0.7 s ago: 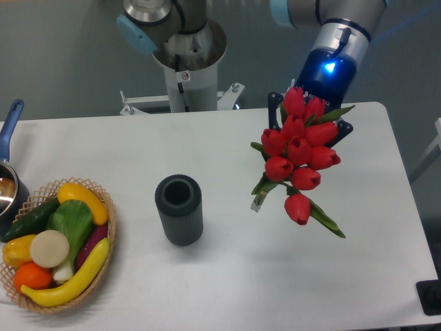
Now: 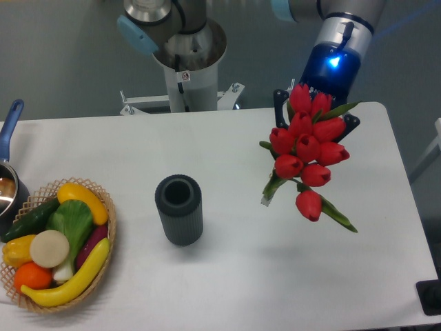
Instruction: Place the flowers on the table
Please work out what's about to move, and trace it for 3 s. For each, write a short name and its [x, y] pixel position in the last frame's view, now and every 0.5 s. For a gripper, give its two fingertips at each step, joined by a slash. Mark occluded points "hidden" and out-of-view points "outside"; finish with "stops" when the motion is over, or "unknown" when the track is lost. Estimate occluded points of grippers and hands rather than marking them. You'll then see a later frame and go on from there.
red tulip bouquet: [308, 153] [307, 166] [303, 191] [297, 224] [293, 235] [289, 240] [286, 246]
black two-finger gripper: [303, 137]/[317, 141] [303, 147]/[317, 149] [300, 172]/[313, 175] [295, 208]/[308, 215] [290, 214]/[310, 225] [284, 211]/[313, 227] [278, 208]/[316, 230]

